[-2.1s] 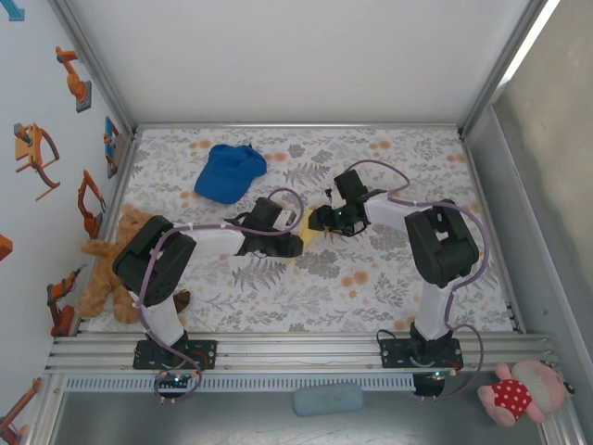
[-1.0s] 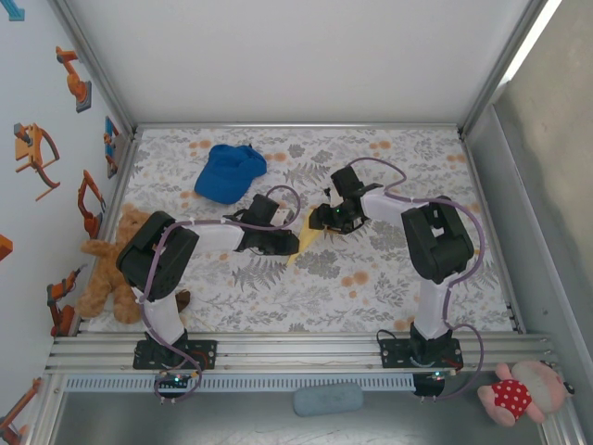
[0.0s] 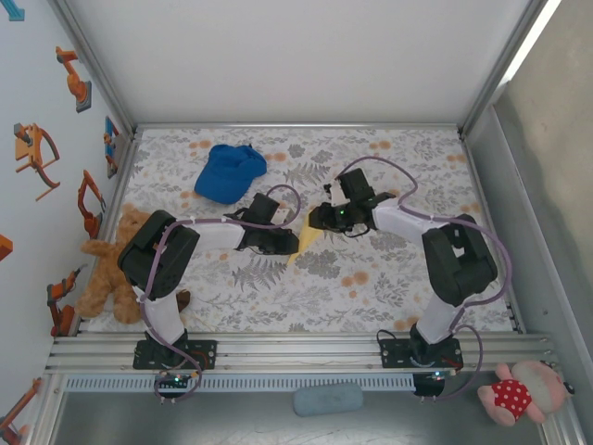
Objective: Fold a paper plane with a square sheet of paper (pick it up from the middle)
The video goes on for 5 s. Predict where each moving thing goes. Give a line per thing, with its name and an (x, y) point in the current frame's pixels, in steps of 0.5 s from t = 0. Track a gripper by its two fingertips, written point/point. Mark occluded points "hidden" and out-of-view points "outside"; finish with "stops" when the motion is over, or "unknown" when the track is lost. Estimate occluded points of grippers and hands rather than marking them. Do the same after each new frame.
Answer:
robot's right gripper: (309, 223)/(316, 225) (302, 230)/(307, 232) stops

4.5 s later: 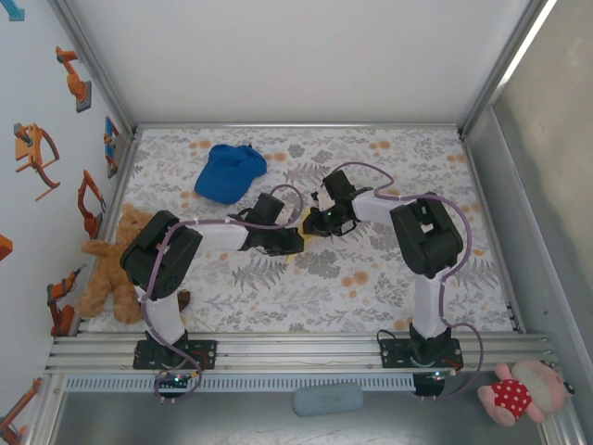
robot's left gripper: (303, 249)/(305, 249) (303, 248)/(304, 247) (302, 249)/(303, 249) (299, 253)/(299, 253) (283, 270)/(284, 270) (299, 248)/(300, 248) (299, 248)/(299, 248) (299, 248)/(299, 248) (298, 248)/(299, 248) (298, 249)/(299, 248) (294, 242)/(301, 240)
robot's right gripper: (303, 233)/(306, 233) (303, 233)/(306, 233) (303, 233)/(306, 234) (304, 234)/(306, 234) (304, 235)/(306, 235) (304, 235)/(306, 235) (304, 234)/(306, 234) (305, 227)/(306, 227) (307, 233)/(308, 233) (336, 213)/(337, 213) (341, 203)/(344, 204)

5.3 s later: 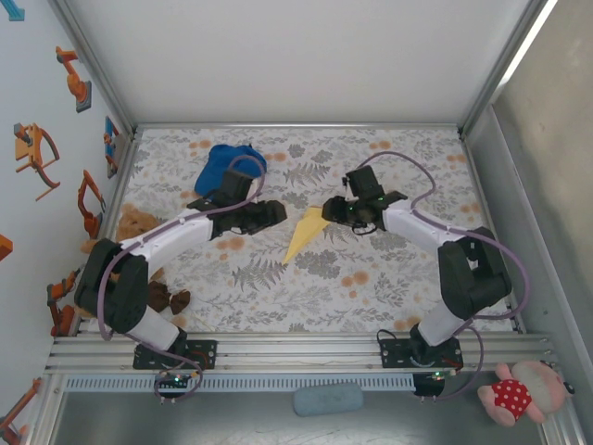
yellow paper plane: (307, 232) (305, 232) (302, 232) (292, 228) (281, 223) (276, 223) (287, 237) (288, 237) (288, 237) (288, 237) (288, 226)
robot's left gripper: (271, 222)/(285, 217) (229, 242)/(257, 231) (226, 242)/(253, 232) (226, 242)/(253, 233) (222, 242)/(248, 231) (226, 241)/(249, 230) (263, 249)/(278, 244) (280, 241)/(292, 238) (281, 247)/(293, 245) (284, 247)/(292, 246) (286, 238)/(287, 238)
robot's right gripper: (326, 213)/(339, 217) (294, 224)/(315, 228) (307, 232)/(323, 236) (311, 236)/(317, 238) (309, 227)/(309, 227) (287, 224)/(288, 224) (297, 235)/(297, 235) (299, 235)/(299, 235) (299, 236)/(299, 236) (298, 236)/(298, 236) (320, 220)/(327, 223)

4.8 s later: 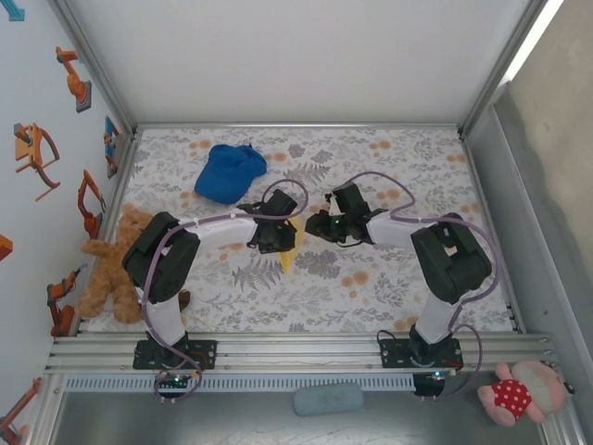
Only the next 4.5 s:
yellow paper plane: (288, 237) (289, 208) (289, 195) (288, 193) (287, 190) stops
robot's left gripper: (286, 246)/(288, 245) (291, 211)/(292, 211) (287, 196)/(290, 196) (284, 198)/(292, 199) (282, 198)/(294, 198) (280, 195)/(295, 195) (250, 176)/(277, 171) (172, 208)/(205, 197) (152, 221)/(185, 213) (169, 210)/(201, 211)
robot's right gripper: (306, 229)/(312, 231) (338, 214)/(348, 217) (350, 218)/(360, 221) (352, 218)/(362, 220) (352, 218)/(362, 220) (354, 218)/(364, 220) (369, 197)/(387, 201) (411, 192)/(448, 204) (433, 213)/(465, 229) (415, 208)/(447, 218)

